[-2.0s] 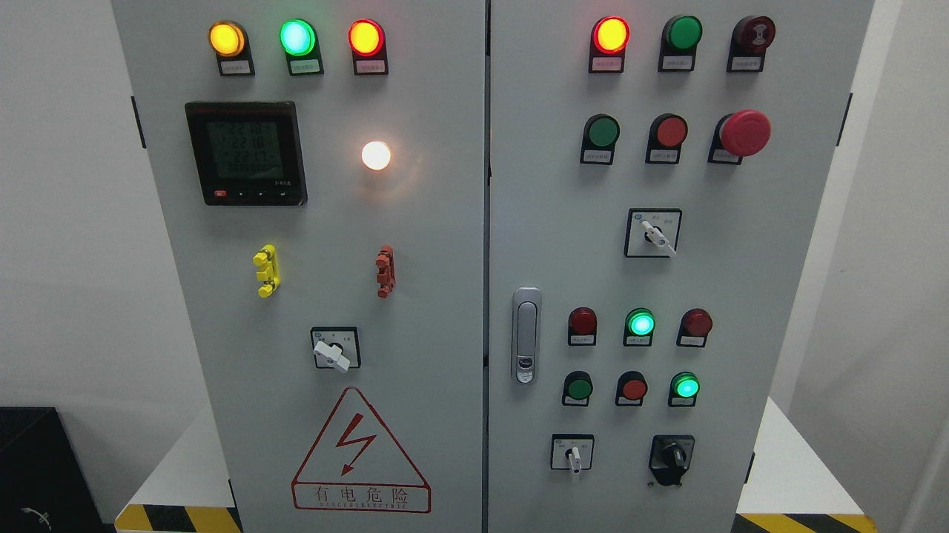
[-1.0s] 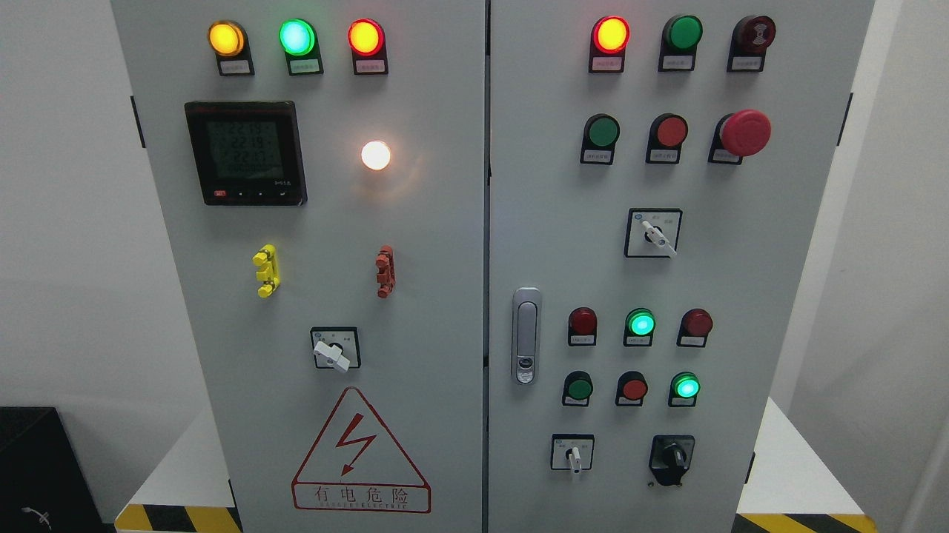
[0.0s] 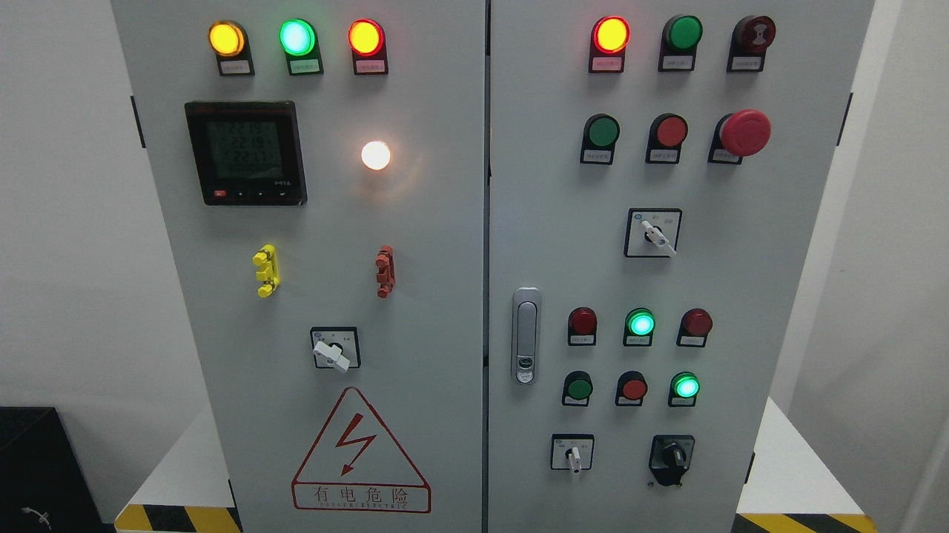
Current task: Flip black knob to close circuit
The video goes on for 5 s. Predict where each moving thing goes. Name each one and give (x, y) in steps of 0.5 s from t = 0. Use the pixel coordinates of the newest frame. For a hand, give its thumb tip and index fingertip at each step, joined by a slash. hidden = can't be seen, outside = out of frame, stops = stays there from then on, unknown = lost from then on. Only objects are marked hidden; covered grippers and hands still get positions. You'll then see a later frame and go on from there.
right robot hand: outside outside outside outside outside outside outside (638, 511)/(685, 530) (644, 501)/(692, 528) (651, 488)/(700, 525) (657, 481)/(707, 519)

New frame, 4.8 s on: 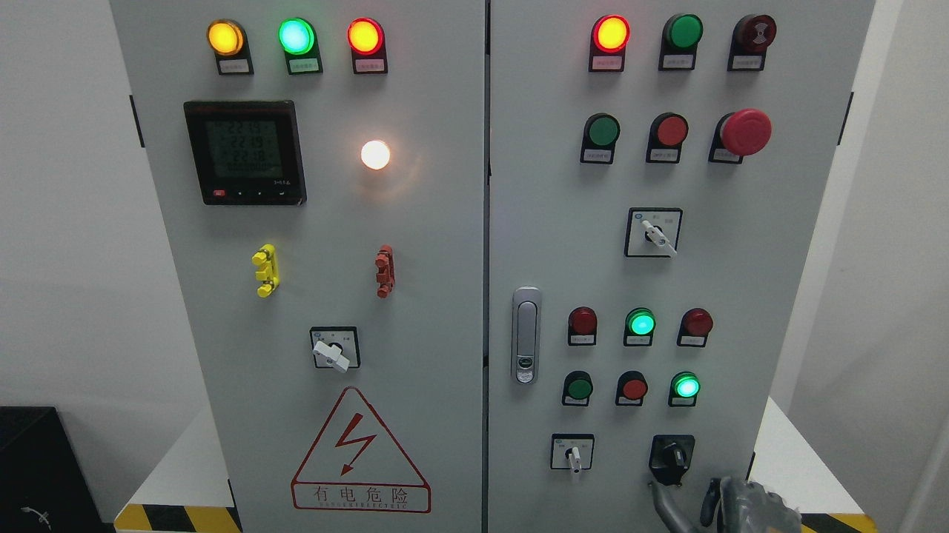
right robot hand: (654, 483)/(704, 521) (661, 478)/(712, 515) (661, 478)/(713, 514) (666, 477)/(718, 512) (671, 477)/(723, 510) (675, 477)/(727, 509) (678, 477)/(729, 508) (681, 476)/(731, 506) (682, 475)/(733, 505) (679, 474)/(728, 504) (672, 473)/(721, 504)

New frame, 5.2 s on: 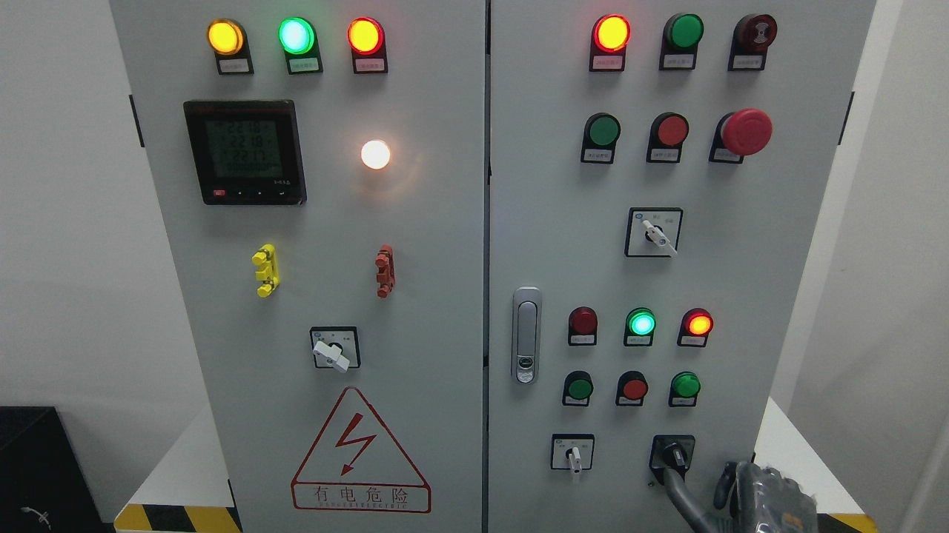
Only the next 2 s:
right robot hand: (669, 472)/(718, 505) (659, 484)/(703, 513) (656, 505)/(693, 519) (671, 518)/(705, 514) (682, 529)/(715, 509)

